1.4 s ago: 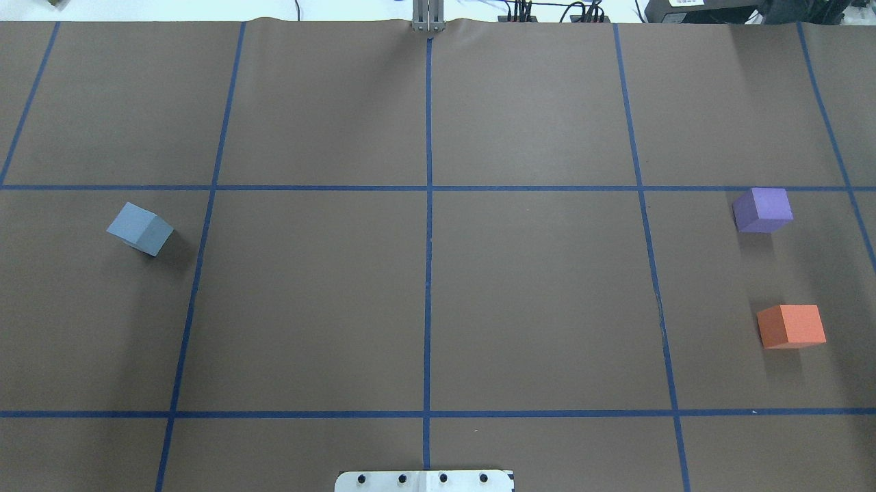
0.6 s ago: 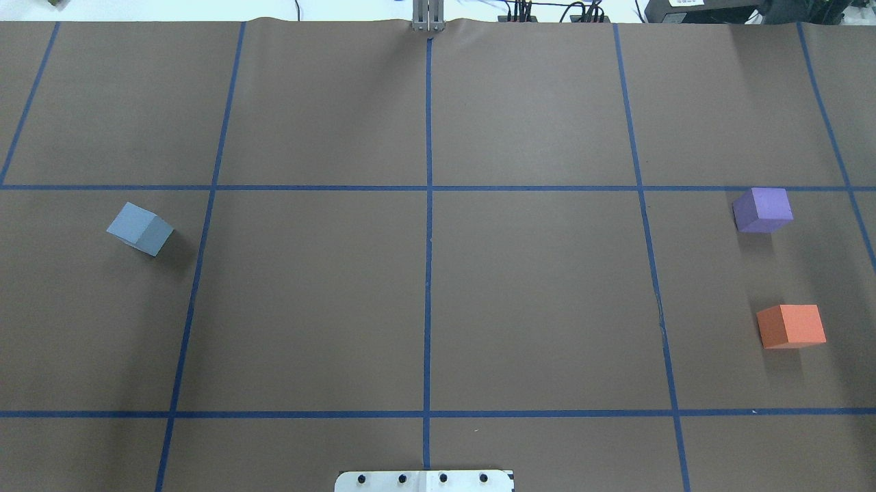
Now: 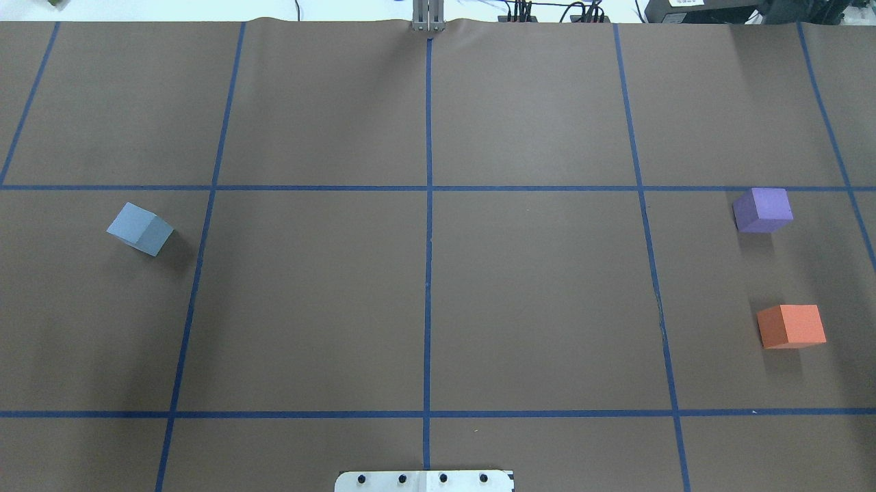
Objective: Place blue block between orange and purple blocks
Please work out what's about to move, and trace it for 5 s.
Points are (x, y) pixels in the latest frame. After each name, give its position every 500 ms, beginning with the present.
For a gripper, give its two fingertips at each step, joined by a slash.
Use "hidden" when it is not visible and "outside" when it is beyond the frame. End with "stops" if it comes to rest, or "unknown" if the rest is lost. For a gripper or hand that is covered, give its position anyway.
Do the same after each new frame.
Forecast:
light blue block: (140, 228) (140, 228) (140, 228) (141, 228) (146, 230) (151, 231) (193, 224) (324, 239) (426, 251) (432, 254) (433, 254)
robot's left gripper: outside outside (9, 197)/(51, 216) (84, 210)/(124, 230) (108, 222)/(148, 240) (129, 231)/(157, 242) (202, 220)/(229, 223) (343, 238)/(371, 238) (409, 259)/(441, 259) (392, 235)/(444, 237) (230, 168)/(284, 180)

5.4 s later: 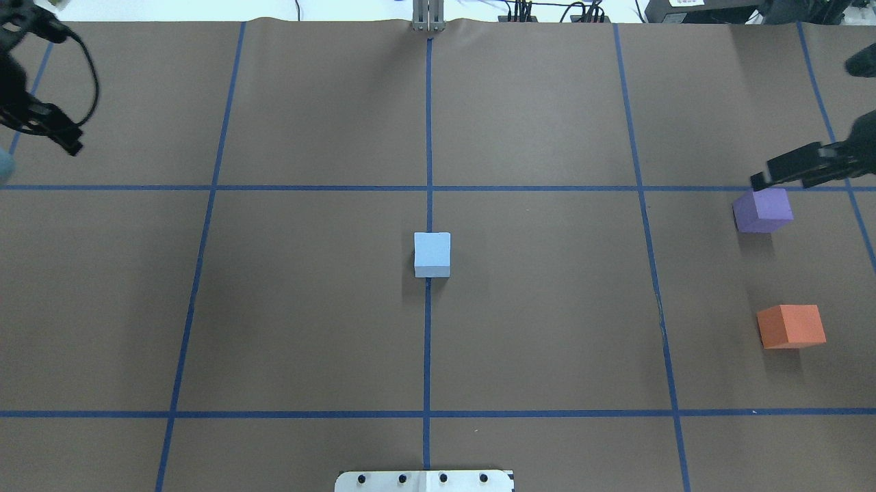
light blue block: (433, 254) (433, 254) (433, 254) (433, 254) (433, 254) (433, 254) (436, 252) (516, 224) (642, 215) (749, 225) (783, 240)
robot's left gripper: (22, 124)/(77, 149) outside outside outside outside outside outside outside outside stops
robot's right gripper: (758, 185)/(802, 183) (566, 230)/(618, 221) (439, 261)/(494, 250) (399, 263)/(450, 253) (402, 263)/(452, 253) (407, 263)/(453, 258) (418, 259)/(447, 256) (496, 231)/(527, 229) (620, 222)/(651, 218) (732, 230)/(762, 226) (766, 244)/(794, 244)

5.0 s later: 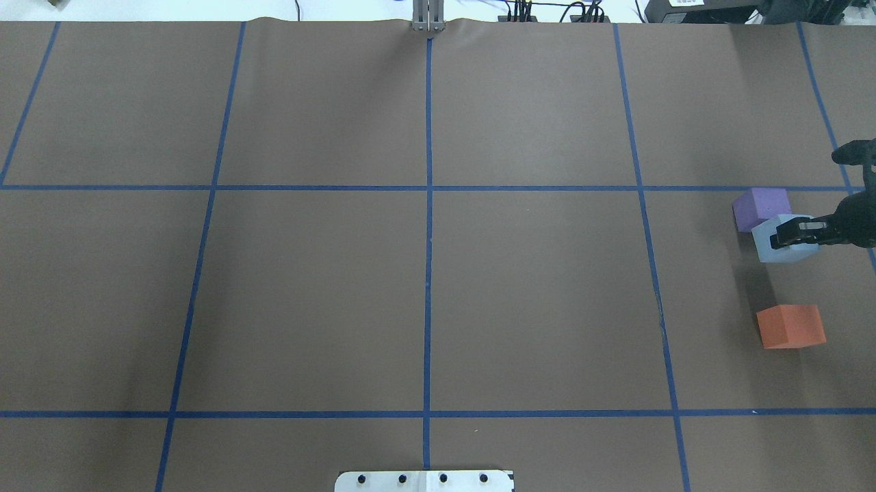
light blue block: (783, 239) (779, 252) (778, 256) stops
robot's right gripper: (766, 244)/(794, 243) (762, 255)/(790, 257) (756, 264)/(800, 264) (767, 257)/(815, 256) outside outside outside stops

